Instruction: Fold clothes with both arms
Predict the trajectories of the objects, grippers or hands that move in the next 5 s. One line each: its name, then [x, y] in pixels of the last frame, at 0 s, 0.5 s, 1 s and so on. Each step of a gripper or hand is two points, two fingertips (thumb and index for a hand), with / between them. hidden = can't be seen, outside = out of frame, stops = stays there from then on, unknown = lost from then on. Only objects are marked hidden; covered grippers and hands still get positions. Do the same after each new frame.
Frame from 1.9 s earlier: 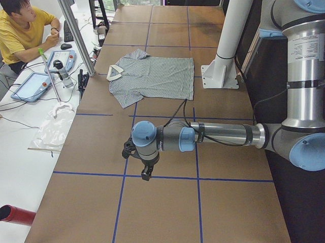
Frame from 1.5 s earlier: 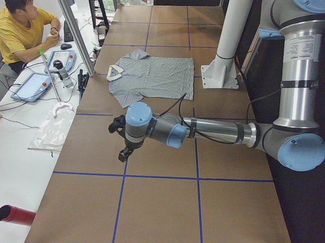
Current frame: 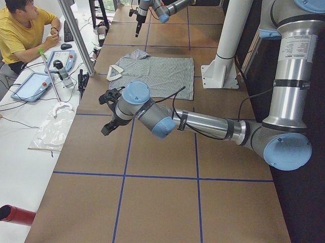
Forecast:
human hand on the left: [55, 35]/[59, 37] [45, 25]/[49, 25] [34, 15]/[38, 13] [24, 6]/[28, 2] [22, 7]/[25, 3] [19, 9]/[23, 4] [28, 16]/[32, 13] [42, 24]/[45, 23] [53, 32]/[57, 33] [54, 34]/[58, 35] [55, 35]/[59, 37]
robot's left gripper: [107, 133]/[122, 123] [107, 133]/[122, 123] [107, 134]/[122, 123] [107, 134]/[122, 124] [107, 134]/[123, 124] [108, 135]/[123, 124] [108, 135]/[123, 125] [108, 135]/[123, 125] [108, 135]/[123, 124] [110, 128]/[124, 118] [115, 113]/[120, 104]
robot's right gripper: [137, 39]/[138, 36] [138, 48]/[139, 45] [139, 51]/[139, 48] [139, 51]/[140, 48] [139, 51]/[139, 49] [138, 50]/[138, 50] [137, 51]/[137, 51] [135, 63]/[136, 63] [135, 67]/[138, 63] [136, 52]/[138, 46] [139, 33]/[139, 28]

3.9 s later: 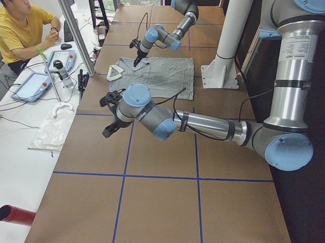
robot's left gripper: [108, 135]/[123, 124] [109, 129]/[123, 119] [115, 116]/[121, 105] [118, 104]/[120, 97] [115, 107]/[117, 101] [120, 109]/[121, 103] [123, 110]/[124, 104] [123, 107]/[124, 106] [124, 96]/[124, 96] [132, 82]/[132, 82] [132, 79]/[132, 79]
robot's right gripper: [135, 67]/[137, 64] [135, 55]/[138, 48] [139, 34]/[138, 29] [144, 29]/[143, 24] stops

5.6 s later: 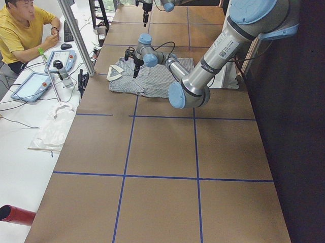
human hand on the left: [55, 35]/[59, 37] [27, 22]/[27, 22] [14, 16]/[12, 14] [14, 15]/[11, 13] [13, 15]/[10, 13] [12, 14]/[10, 12] [12, 14]/[9, 12] [14, 15]/[11, 14] [22, 17]/[23, 16] [31, 19]/[35, 18] [42, 26]/[47, 25]
robot's left gripper: [134, 78]/[136, 72] [144, 77]/[147, 68] [162, 80]/[165, 71] [181, 88]/[181, 79] [189, 98]/[188, 90] [191, 100]/[190, 94] [191, 100]/[191, 94] stops
robot's right gripper: [145, 27]/[144, 23] [154, 34]/[154, 31] [173, 42]/[174, 39] [186, 49]/[187, 45] [189, 50]/[190, 47] stops

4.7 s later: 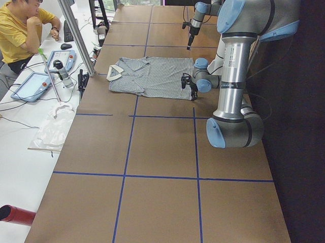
striped polo shirt: [151, 77] [151, 77] [151, 77] [151, 77] [151, 77] [151, 77] [151, 77] [152, 77] [156, 75] [158, 75] [159, 75]
human hand on the left: [34, 20]/[39, 19] [47, 29]/[51, 29] [53, 33]/[57, 34] [54, 34]/[58, 35] [54, 34]/[58, 36] [53, 33]/[58, 35] [48, 29]/[53, 30] [26, 13]/[27, 9] [19, 9]/[20, 2] stops
robot's left gripper: [192, 101]/[192, 96] [193, 101]/[192, 97] [193, 99]/[193, 98] [193, 95]/[193, 95] [193, 94]/[193, 94] [193, 94]/[193, 94] [193, 94]/[193, 94] [193, 94]/[193, 94] [200, 80]/[200, 80] [204, 63]/[204, 63] [185, 66]/[185, 66]
robot's right gripper: [188, 50]/[189, 47] [188, 50]/[189, 47] [188, 50]/[190, 47] [191, 52]/[192, 49] [192, 58]/[193, 56] [191, 60]/[193, 58] [192, 60]/[193, 58] [192, 59]/[192, 59] [195, 49]/[195, 49] [200, 33]/[200, 33] [183, 33]/[183, 33]

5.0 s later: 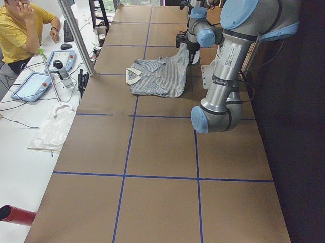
striped polo shirt: [159, 75] [155, 76] [153, 78] [152, 78] [151, 78] stops
human hand on the left: [19, 10]/[20, 3] [24, 11]/[27, 6] [32, 15]/[36, 12] [48, 28]/[52, 28] [55, 34]/[60, 36] stops
robot's left gripper: [186, 66]/[186, 66] [159, 71]/[159, 71] [140, 83]/[140, 83] [133, 95]/[133, 95] [133, 96]/[133, 96] [133, 94]/[136, 88] [145, 93]/[149, 84] [163, 98]/[164, 88] [169, 99]/[169, 94] [170, 99]/[170, 94] [170, 96]/[170, 95]
robot's right gripper: [185, 32]/[185, 32] [160, 36]/[160, 36] [145, 47]/[145, 47] [140, 55]/[140, 55] [138, 53]/[138, 53] [137, 55]/[139, 52] [138, 52]/[140, 46] [140, 50]/[142, 44] stops

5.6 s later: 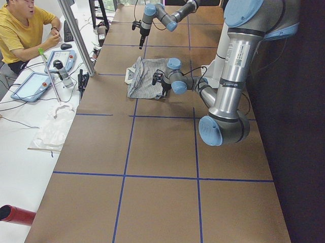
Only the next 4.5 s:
striped polo shirt: [147, 79] [140, 84] [133, 89] [131, 91] [130, 92] [130, 92] [130, 92] [133, 90] [137, 85] [142, 81]
robot's left gripper: [163, 97]/[163, 97] [138, 105]/[138, 105] [109, 108]/[109, 107] [103, 109]/[106, 106] [103, 109]/[111, 101] [103, 109]/[111, 101] [103, 109]/[111, 101] [104, 109]/[111, 101] [104, 107]/[112, 99] [107, 105]/[114, 97]
robot's right gripper: [141, 50]/[143, 44] [141, 50]/[143, 44] [141, 50]/[143, 44] [142, 52]/[145, 47] [136, 64]/[140, 61] [132, 73]/[136, 70] [132, 74]/[136, 71] [132, 73]/[135, 71] [138, 68]/[138, 68] [150, 62]/[150, 61]

